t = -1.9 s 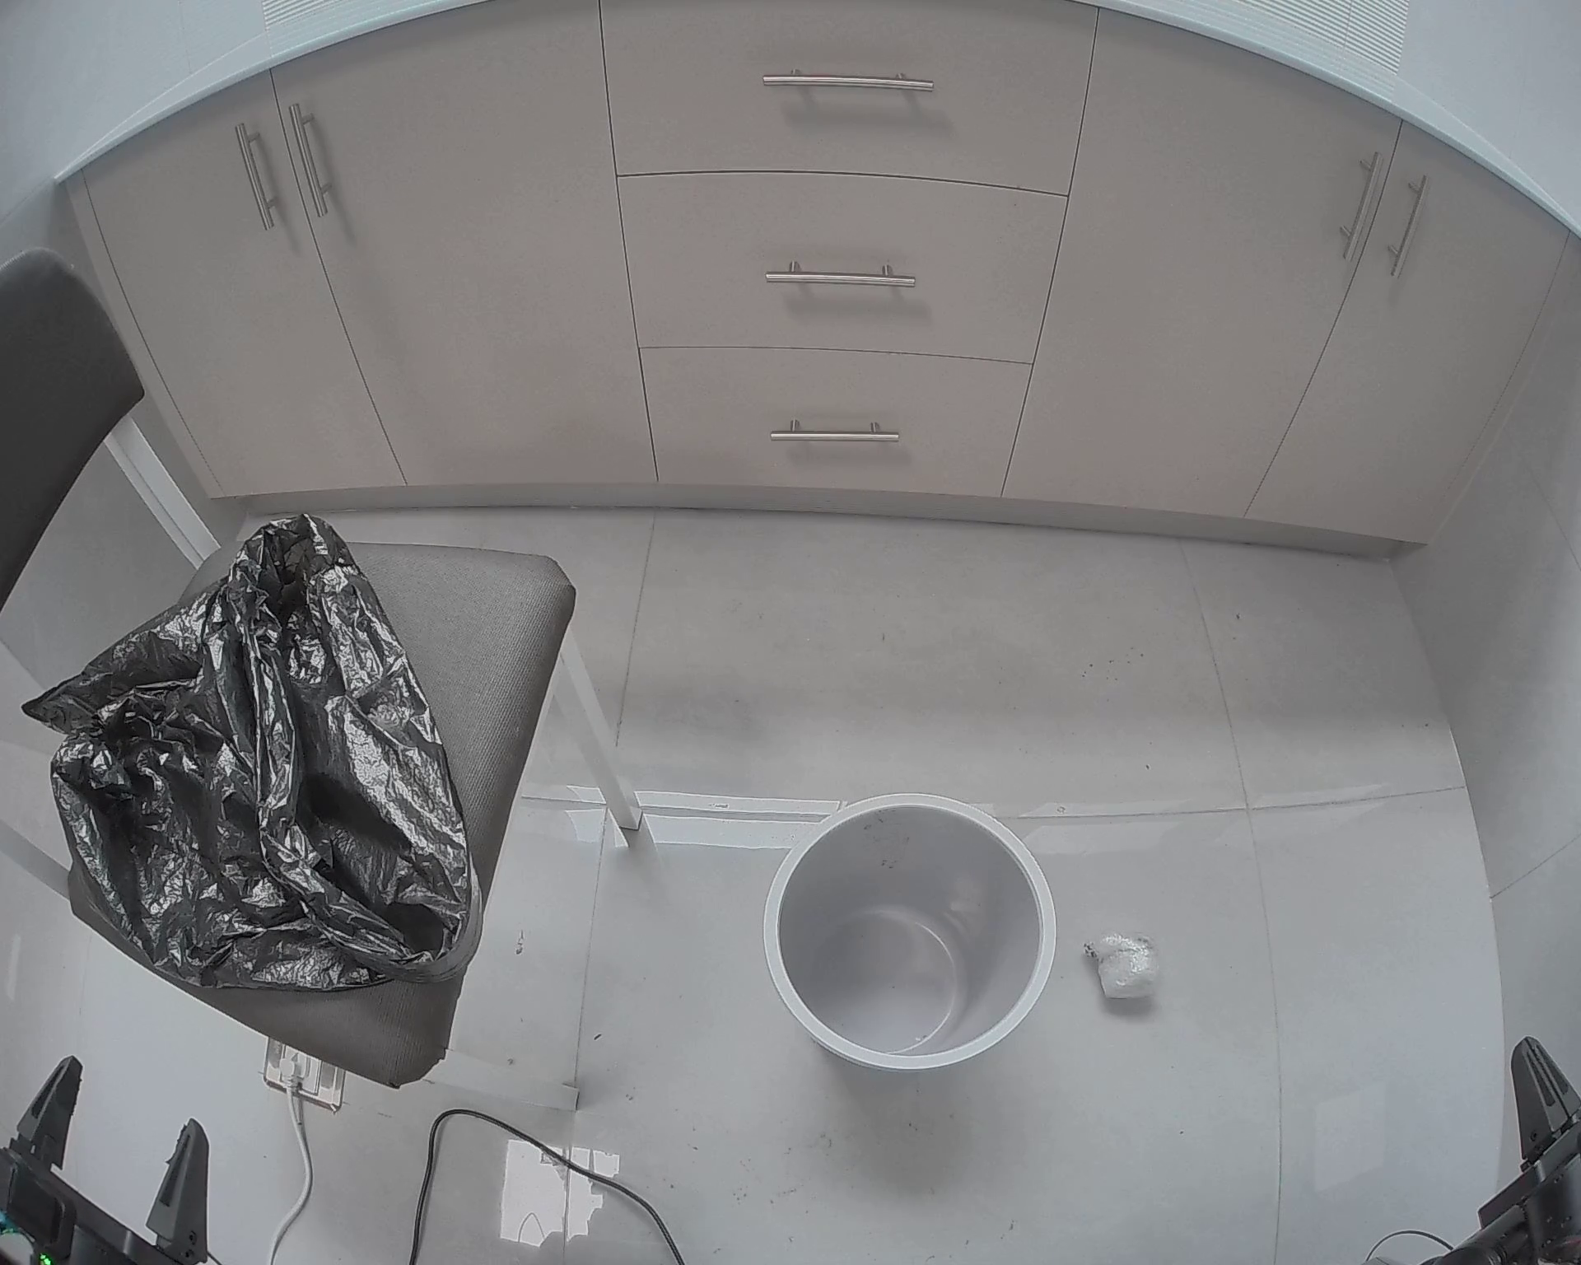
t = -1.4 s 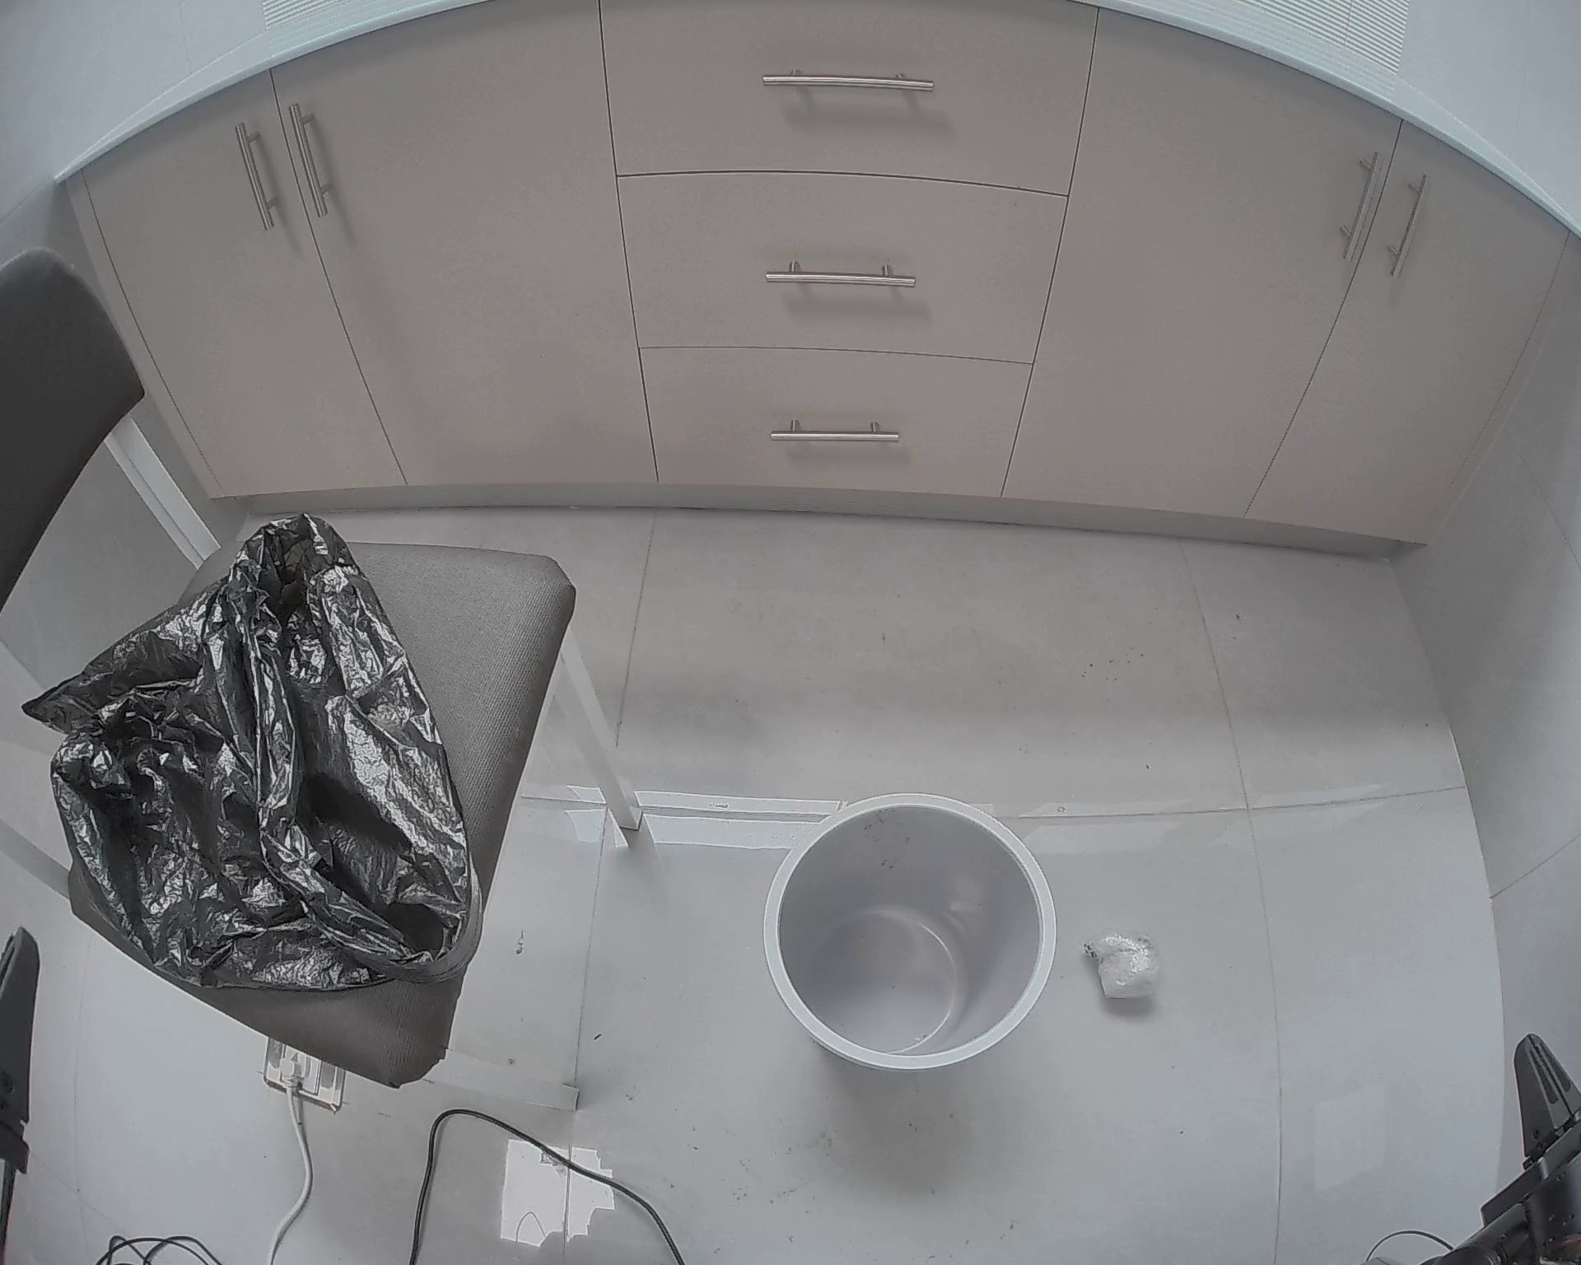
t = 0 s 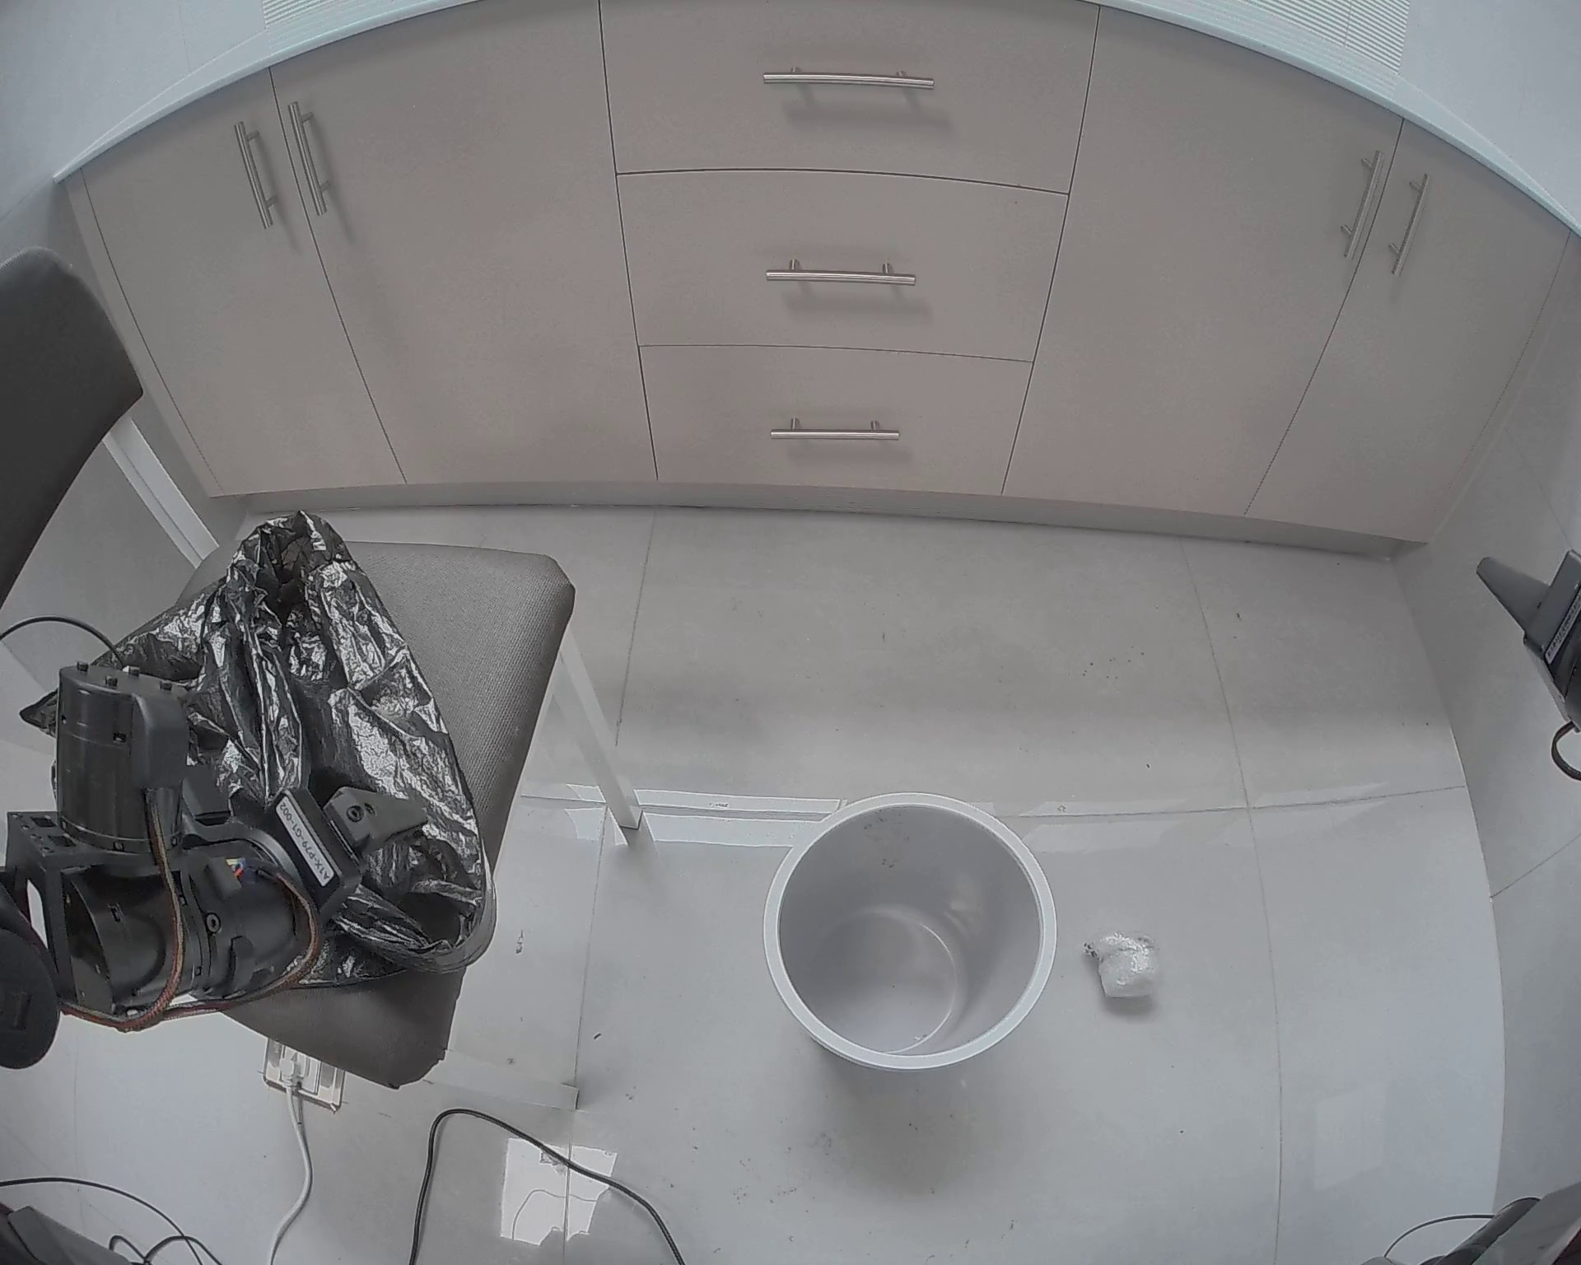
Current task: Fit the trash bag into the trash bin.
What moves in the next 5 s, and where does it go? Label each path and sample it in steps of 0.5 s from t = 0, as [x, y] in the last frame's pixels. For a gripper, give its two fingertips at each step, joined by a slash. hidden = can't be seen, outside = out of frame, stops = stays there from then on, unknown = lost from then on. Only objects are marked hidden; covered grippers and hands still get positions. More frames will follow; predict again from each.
black trash bag: [267, 768] [267, 768] [267, 768] [264, 761] [301, 782] [415, 920] [478, 1054] [496, 1084] [532, 1104] [568, 1124] [548, 1119]
robot's left gripper: [330, 916]/[417, 819] [312, 939]/[399, 847] [314, 947]/[401, 856] [348, 906]/[352, 902] [355, 884]/[360, 880] [392, 1014]/[393, 1018] [318, 1150]/[316, 1161] outside outside stops
robot's right gripper: [1486, 568]/[1489, 572] [1474, 584]/[1477, 587] [1473, 592]/[1475, 595] [1475, 596]/[1477, 599] [1476, 594]/[1479, 597] [1407, 684]/[1409, 686] [1293, 755]/[1301, 755] [919, 824]/[1016, 792] [806, 982]/[915, 928] [817, 1097]/[922, 1022] [756, 1109]/[865, 1037]

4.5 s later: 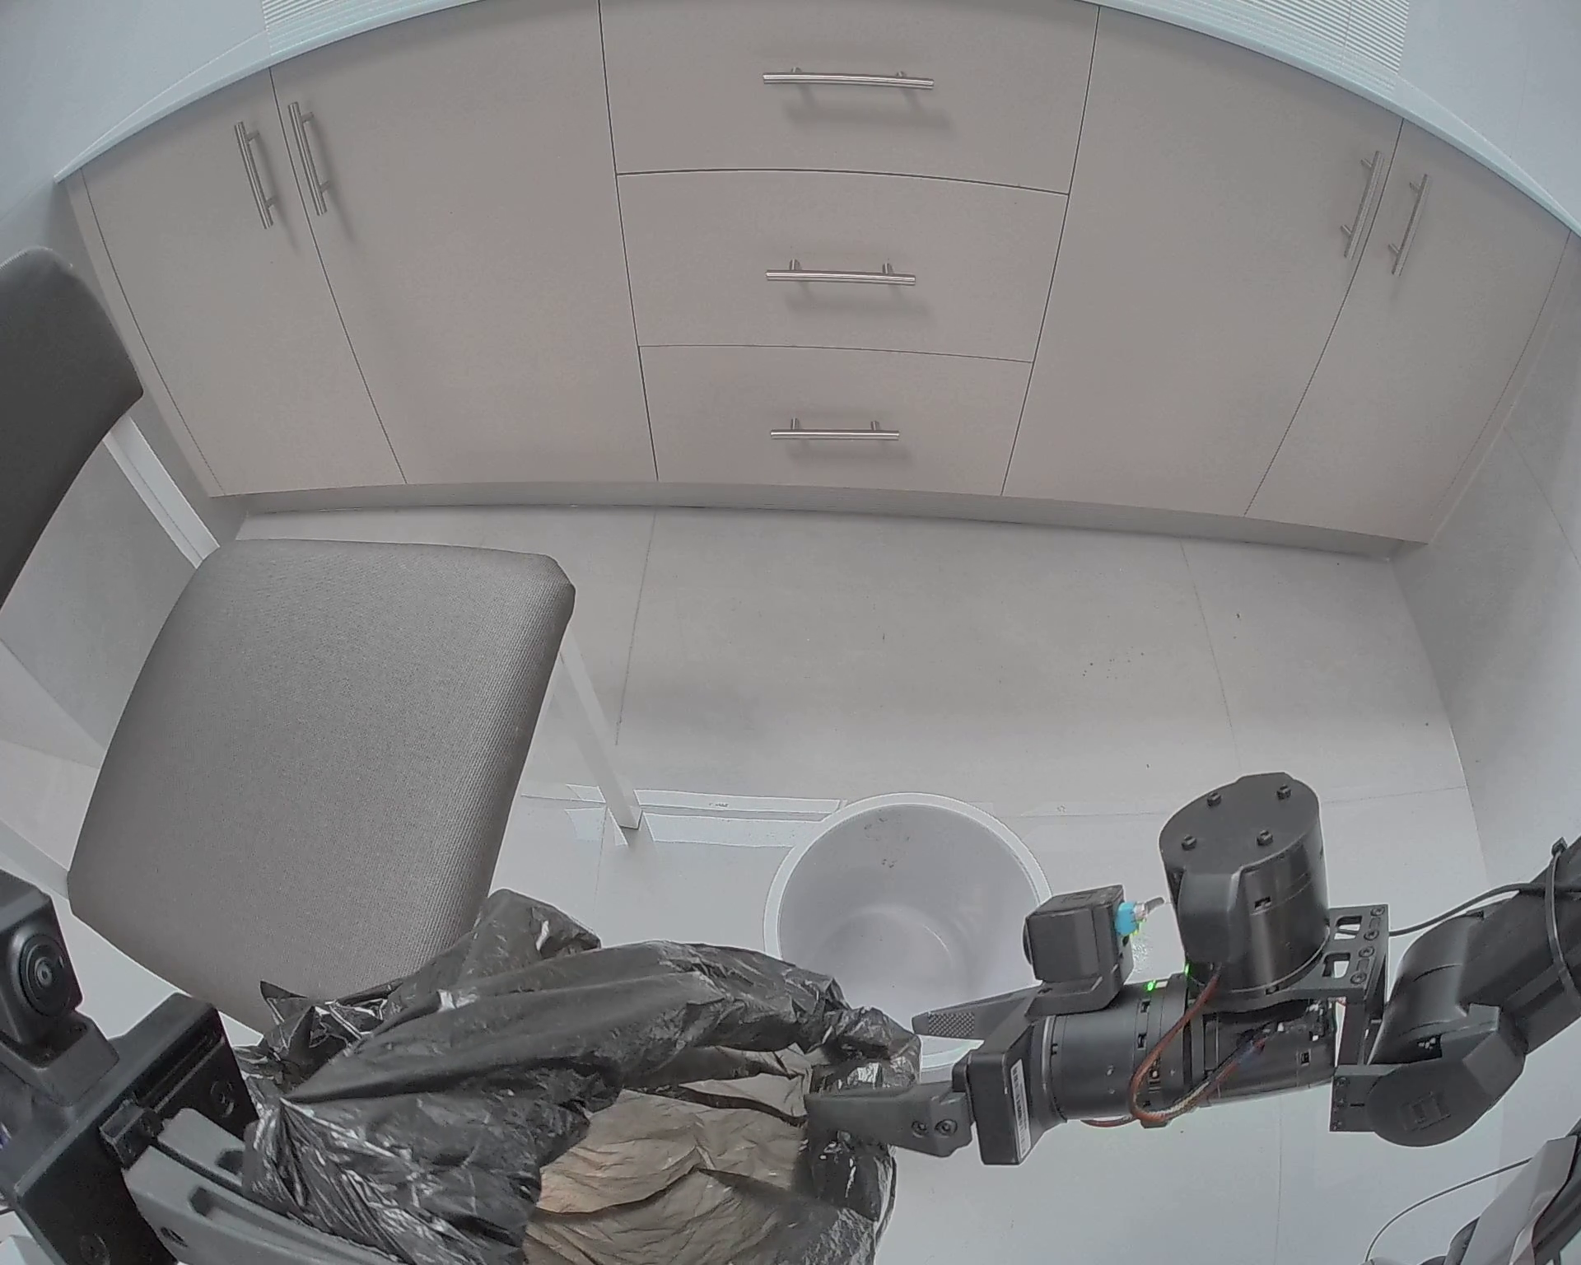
black trash bag: [568, 1124] [548, 1119] [538, 1119] [591, 1093] [732, 1030] [854, 960] [919, 927] [940, 936] [937, 946] [935, 946] [917, 940]
robot's left gripper: outside outside outside outside [555, 1107]/[553, 1117] [691, 933]/[693, 936] [784, 835]/[788, 835] [829, 897]/[833, 897] [820, 896]/[824, 895] [820, 919]/[824, 918] [795, 938]/[799, 939]
robot's right gripper: [817, 1097]/[922, 1022] [756, 1109]/[865, 1037] [725, 1096]/[820, 1040] [824, 1036]/[829, 1034] [947, 946]/[952, 944] [1025, 874]/[1031, 873] [1037, 858]/[1043, 856] [1028, 876]/[1034, 874] [1020, 879]/[1025, 878] [1043, 864]/[1049, 864] [1044, 828]/[1049, 828]

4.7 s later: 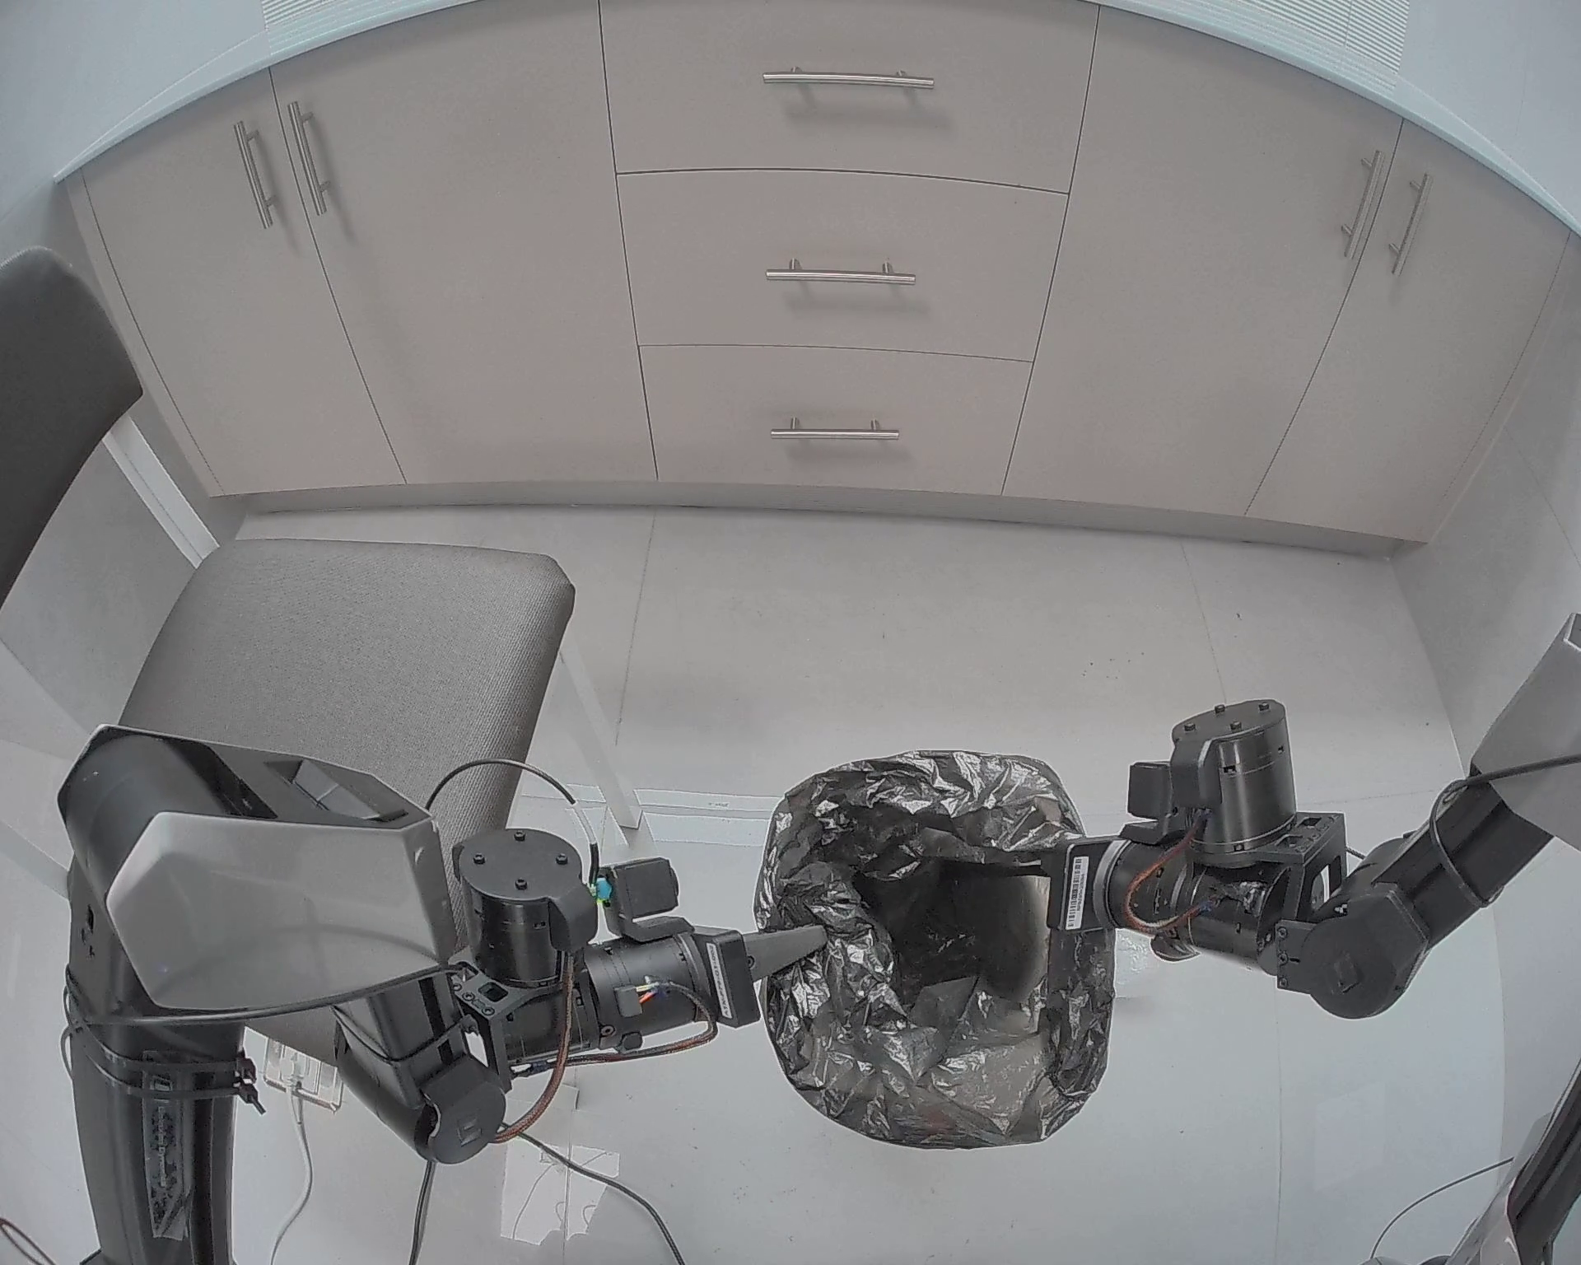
black trash bag: [934, 946] [906, 937] [887, 930] [897, 937] stops
robot's left gripper: [817, 931]/[821, 931] [769, 919]/[774, 919] [741, 899]/[746, 898] [753, 908]/[758, 908] stops
robot's right gripper: [1051, 855]/[1057, 854] [1038, 824]/[1042, 823] [1035, 854]/[1040, 854] [1054, 869]/[1058, 869] [1063, 884]/[1067, 884] [1021, 882]/[1122, 861] [1038, 917]/[1139, 884] [1087, 921]/[1187, 891] [1089, 938]/[1186, 909] [1055, 941]/[1158, 903] [977, 865]/[1085, 824]

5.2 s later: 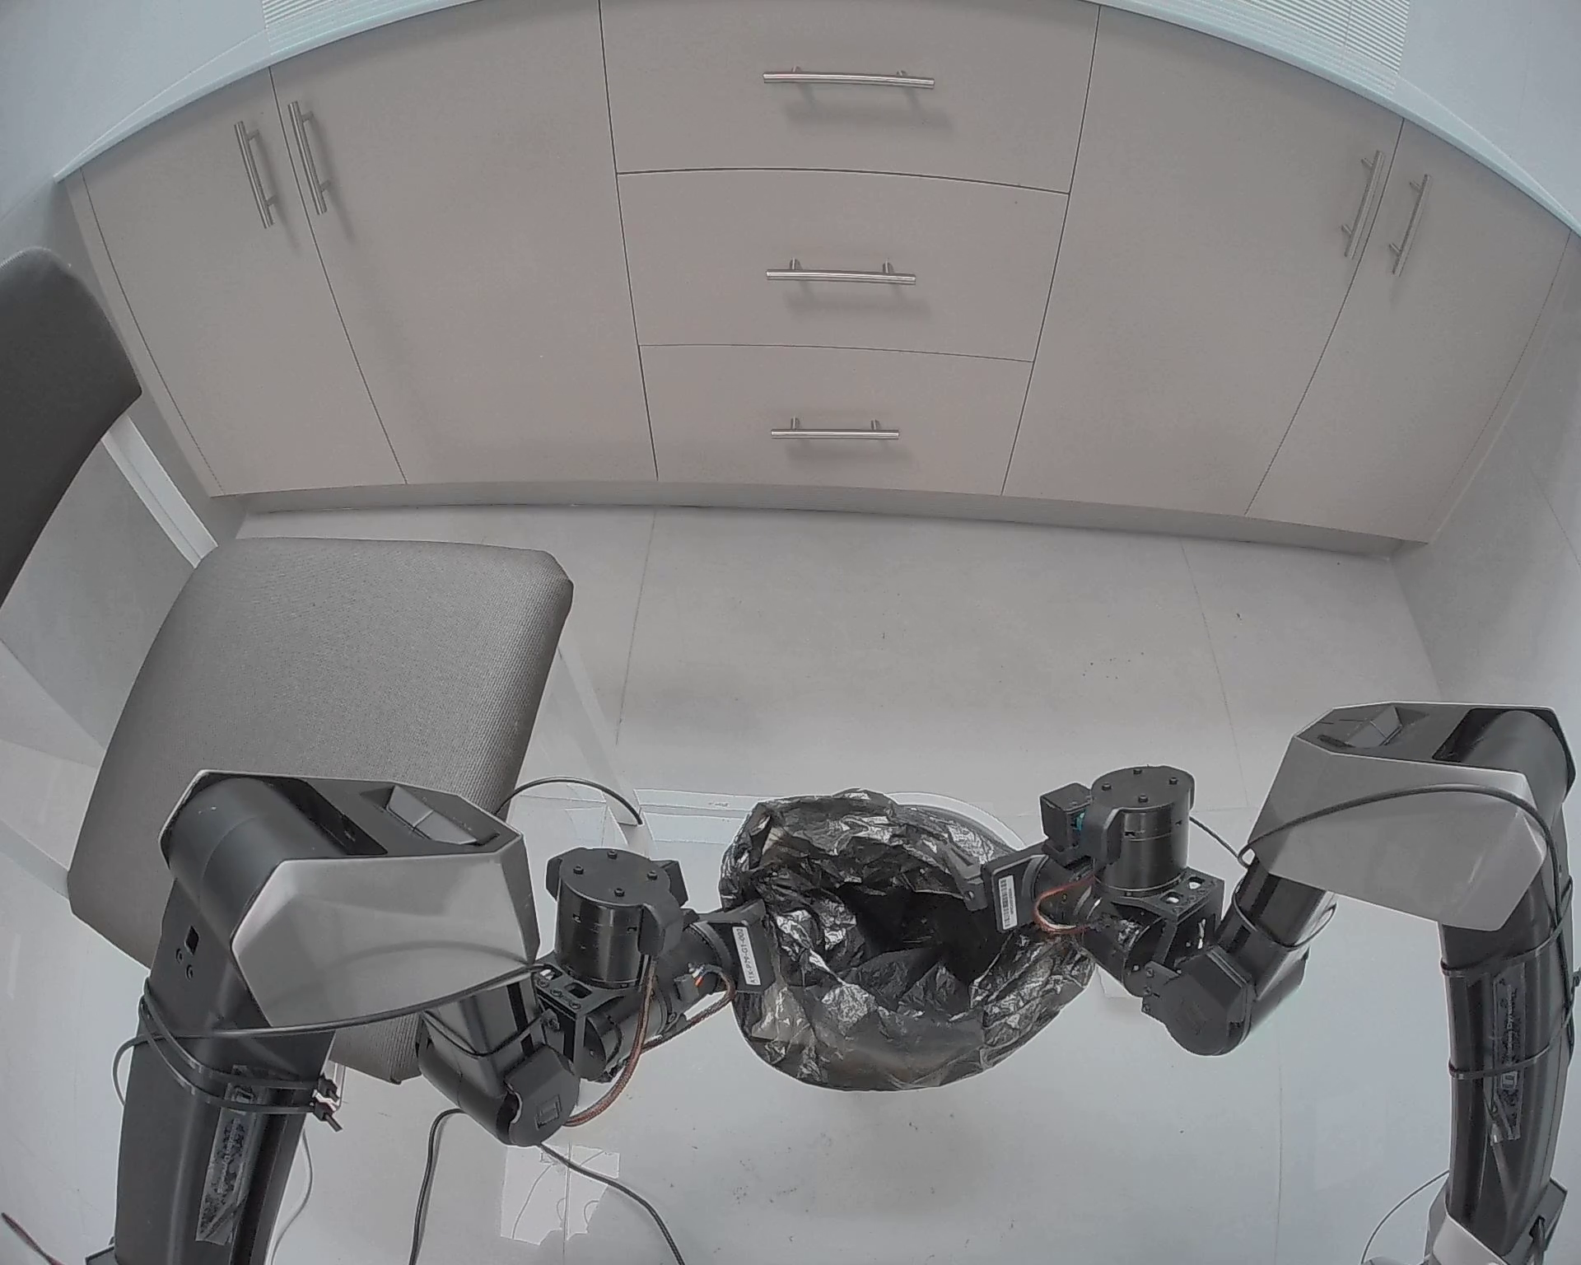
black trash bag: [904, 941] [906, 962] [908, 983] [911, 1013] stops
white trash bin: [909, 934] [910, 959] [911, 983] [915, 1014] [917, 1028] stops
robot's left gripper: [755, 903]/[760, 903] [756, 901]/[761, 901] [757, 905]/[762, 905] [755, 931]/[760, 931] [768, 950]/[774, 950] [770, 947]/[775, 948] [771, 933]/[777, 933] [775, 946]/[781, 947] [771, 950]/[776, 951] [759, 949]/[795, 954] [679, 954]/[793, 955]
robot's right gripper: [958, 848]/[1066, 808] [952, 850]/[1059, 816] [955, 852]/[1062, 819] [956, 859]/[1063, 825] [933, 922]/[1037, 869] [942, 936]/[1042, 884] [970, 912]/[1069, 867] [997, 888]/[1094, 846] stops

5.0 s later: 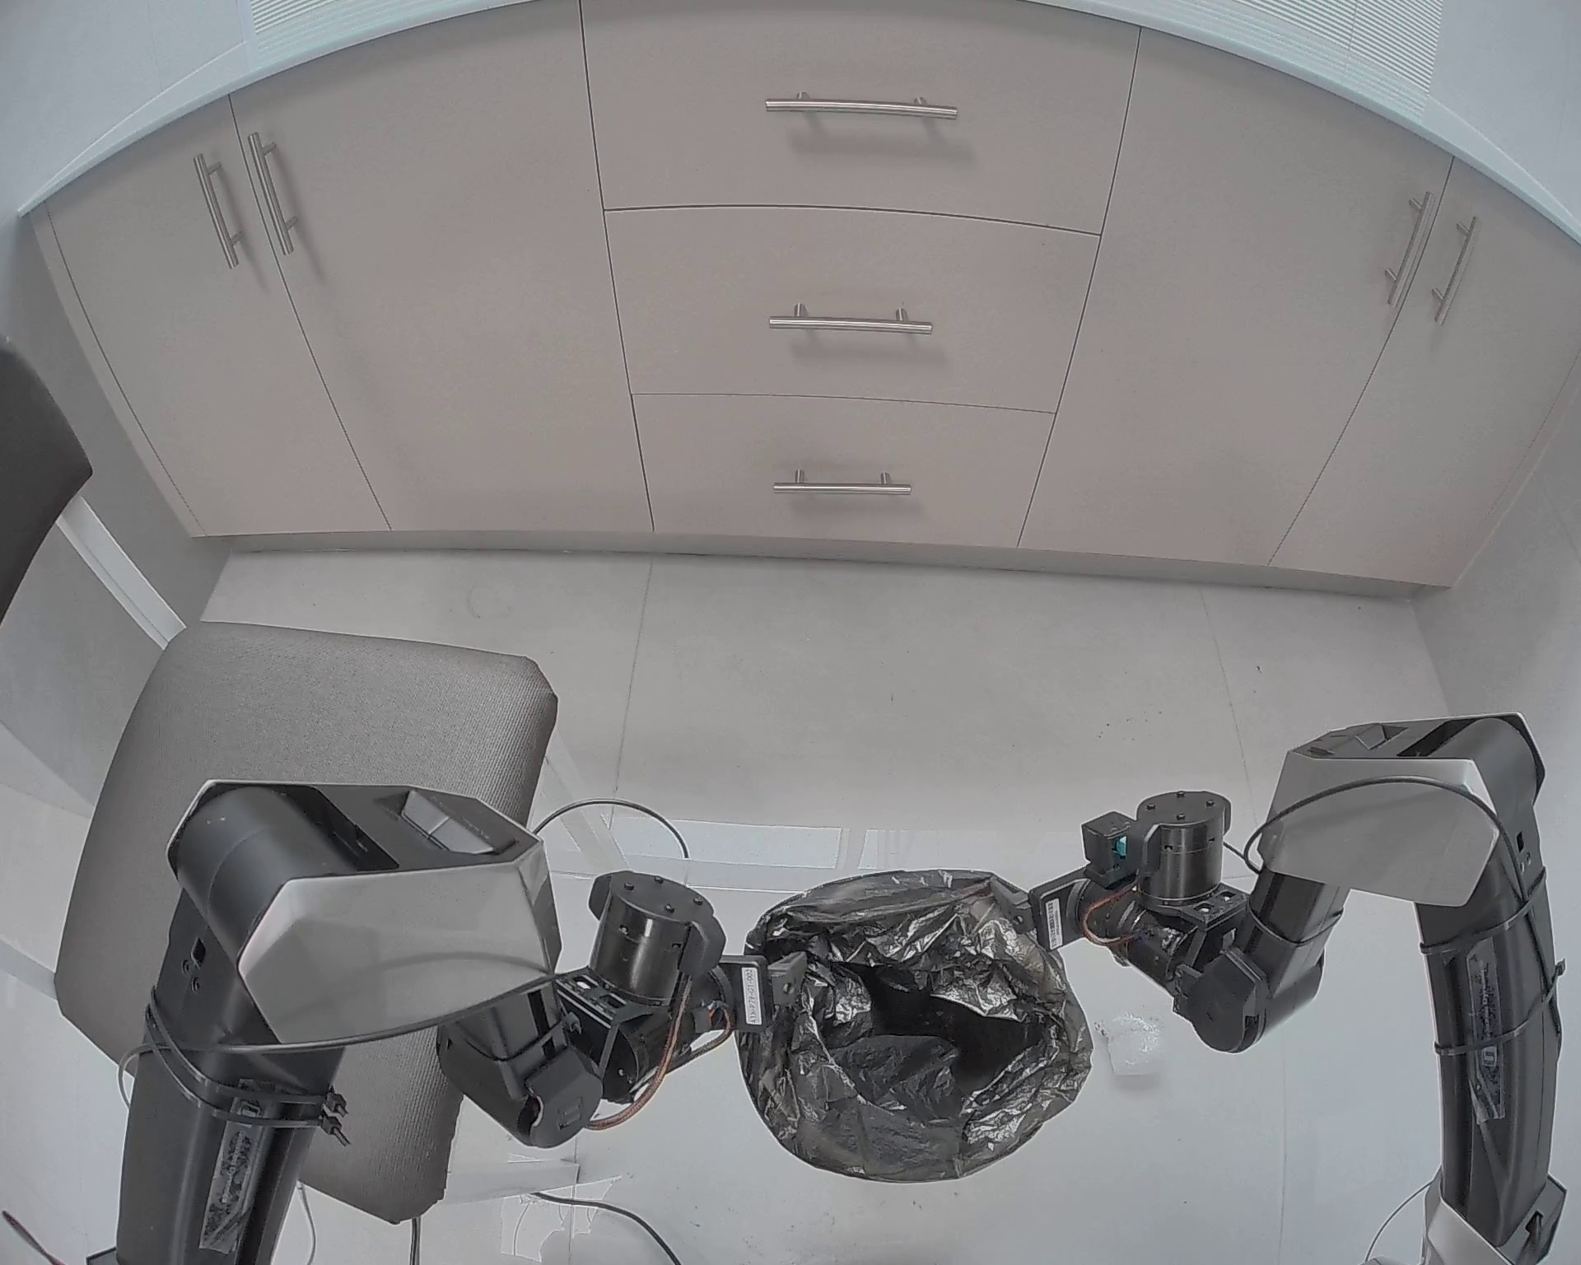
robot's left gripper: [683, 951]/[798, 955] [660, 918]/[770, 894] [637, 935]/[748, 921] [631, 955]/[743, 952] [651, 936]/[767, 920] [663, 977]/[783, 985] [657, 997]/[776, 1012] [663, 998]/[783, 1013] [706, 1032]/[830, 1058] [701, 1046]/[820, 1082] [712, 1036]/[836, 1065]
robot's right gripper: [1003, 879]/[1100, 839] [1001, 872]/[1098, 834] [1000, 874]/[1097, 837] [1000, 872]/[1097, 835] [956, 917]/[1053, 869] [941, 944]/[1035, 895] [948, 937]/[1042, 894] [962, 925]/[1057, 885] [938, 946]/[1035, 899] [937, 935]/[1035, 889] [941, 922]/[1040, 878]

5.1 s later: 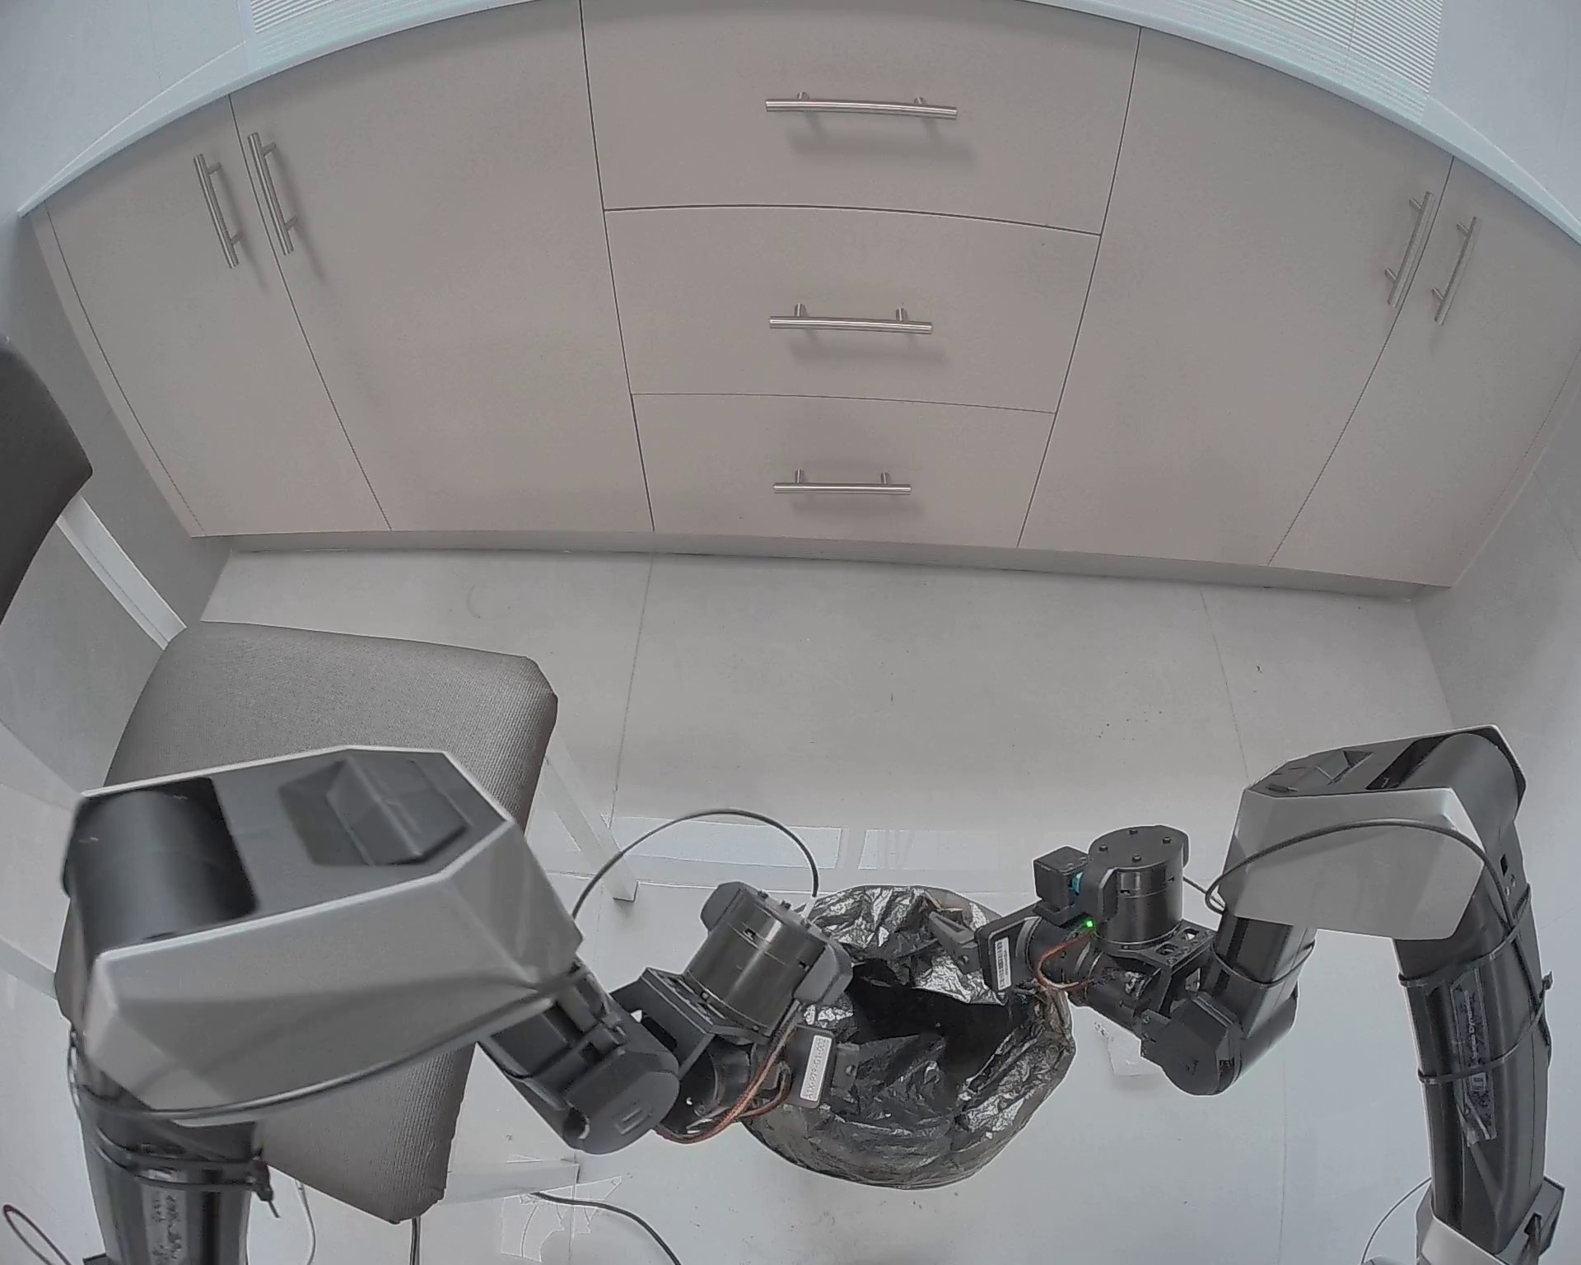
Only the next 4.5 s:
black trash bag: [892, 1035] [892, 1035] [892, 1035] [893, 1027] [894, 1017] stops
white trash bin: [894, 1035] [894, 1035] [894, 1035] [895, 1028] [896, 1019] stops
robot's left gripper: [718, 1022]/[847, 1051] [691, 929]/[846, 960] [637, 866]/[795, 894] [637, 870]/[794, 897] [639, 876]/[794, 904] [640, 881]/[795, 909] [642, 885]/[796, 913] [644, 889]/[798, 918] stops
robot's right gripper: [941, 917]/[1041, 875] [943, 899]/[1044, 859] [930, 928]/[1030, 886] [932, 945]/[1029, 905] [960, 912]/[1063, 878] [973, 878]/[1079, 850] [972, 873]/[1079, 845] [925, 944]/[1031, 895] [856, 1052]/[955, 982] [851, 1087]/[946, 1018]

